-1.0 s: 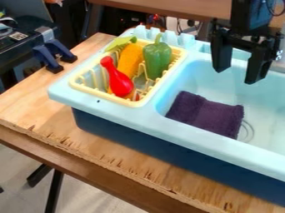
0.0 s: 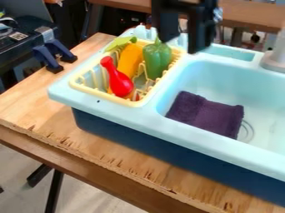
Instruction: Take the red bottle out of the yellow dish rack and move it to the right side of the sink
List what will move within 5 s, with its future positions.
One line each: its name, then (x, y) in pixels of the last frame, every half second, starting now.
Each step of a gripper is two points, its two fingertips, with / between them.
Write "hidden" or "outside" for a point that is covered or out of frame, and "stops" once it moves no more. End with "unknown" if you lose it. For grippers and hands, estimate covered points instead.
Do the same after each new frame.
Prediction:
red bottle with orange label: (122, 88) (122, 88) (122, 88) (122, 88) (122, 88) (123, 88) (123, 82) (170, 57) (249, 84) (269, 122) (279, 134)
black robot gripper: (167, 41)/(195, 52) (103, 40)/(128, 50) (95, 44)/(117, 56) (92, 58)/(113, 66) (102, 79)/(122, 88) (108, 76)/(120, 81) (109, 68)/(119, 72) (157, 38)/(169, 42) (240, 60)/(255, 66) (263, 101)/(277, 110) (278, 115)/(283, 125)

